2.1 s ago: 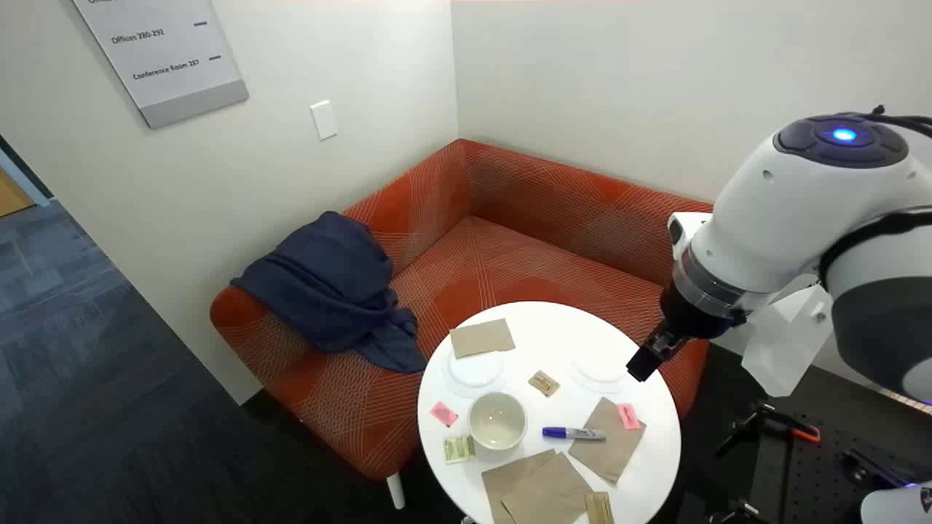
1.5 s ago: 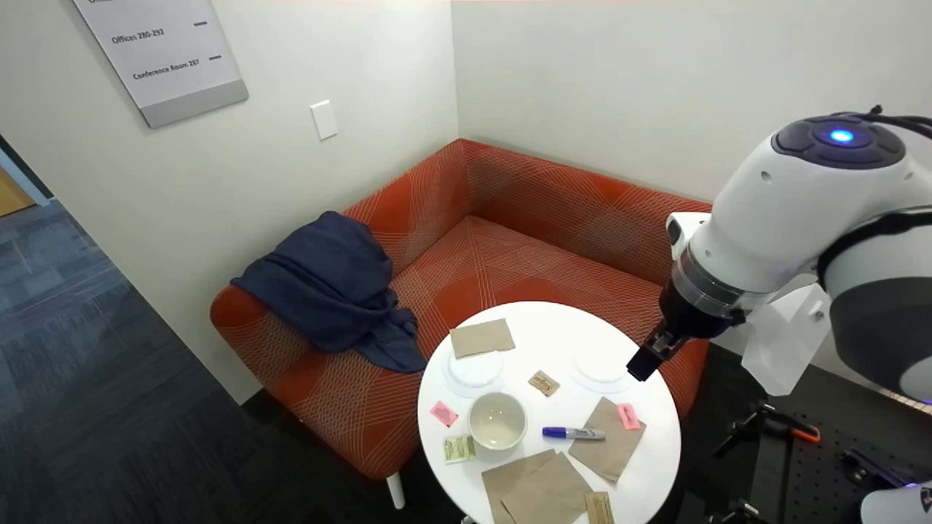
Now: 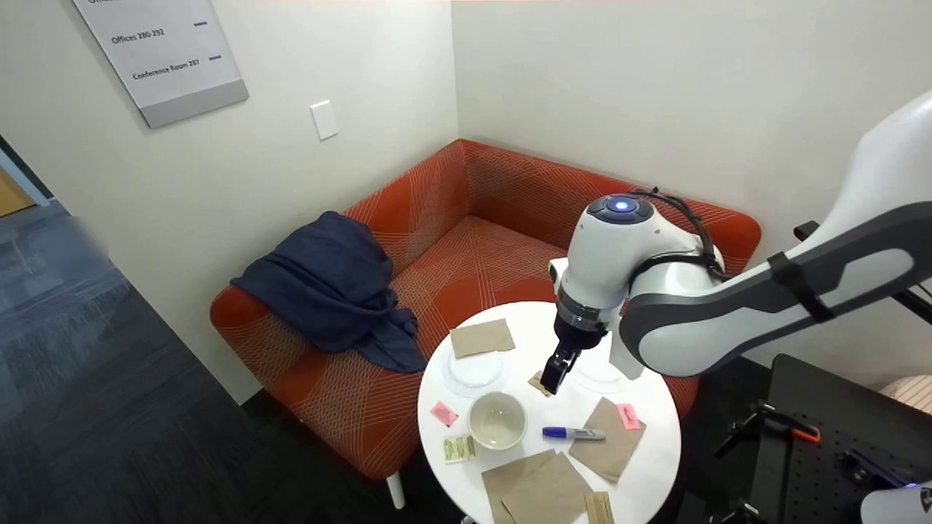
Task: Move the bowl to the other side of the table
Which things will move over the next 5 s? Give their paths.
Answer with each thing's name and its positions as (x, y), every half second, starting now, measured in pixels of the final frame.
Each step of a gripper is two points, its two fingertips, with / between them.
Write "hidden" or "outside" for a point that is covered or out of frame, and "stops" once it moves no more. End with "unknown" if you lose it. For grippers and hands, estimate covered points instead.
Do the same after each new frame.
gripper: (572, 354)/(550, 388) (554, 369)/(536, 402) (546, 376)/(529, 408) (545, 384)/(528, 416) (545, 385)/(528, 417) (538, 385)/(520, 416) (529, 383)/(511, 412) (523, 389)/(505, 417) (519, 397)/(503, 421) (509, 407)/(503, 415) (506, 408)/(503, 410)

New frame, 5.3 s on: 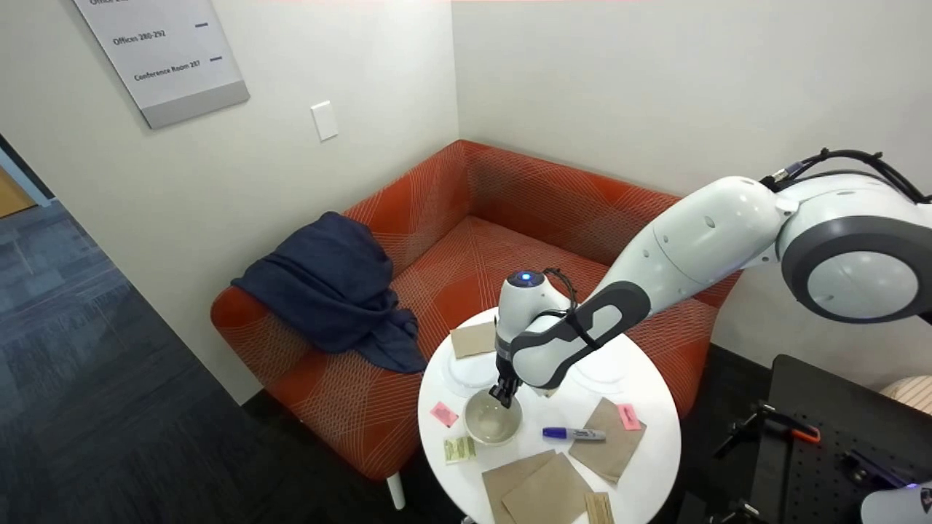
white bowl: (494, 418) (501, 380) (518, 345) (537, 327) (544, 322) (543, 320) (545, 323) (546, 326) stops
gripper: (508, 400)/(506, 403) (515, 368)/(513, 371) (533, 335)/(531, 337) (550, 316)/(549, 318) (558, 309)/(556, 311) (556, 309)/(554, 311) (555, 313)/(554, 315) (559, 313)/(557, 315) (557, 315)/(555, 317) (555, 308)/(546, 319) (561, 299)/(546, 316)

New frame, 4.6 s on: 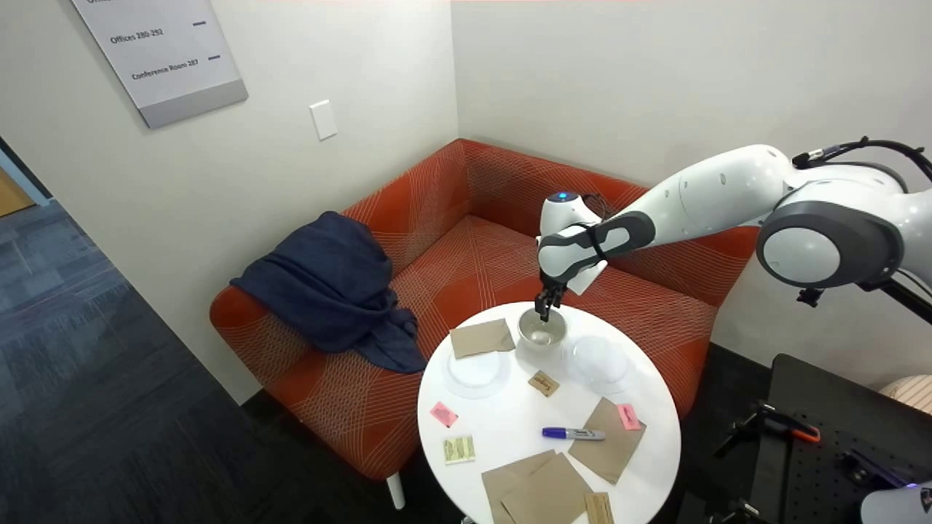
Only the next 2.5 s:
gripper: (556, 306)/(545, 319) (563, 296)/(547, 313) (571, 277)/(559, 297) (584, 272)/(576, 295) (604, 278)/(598, 303) (613, 283)/(609, 309)

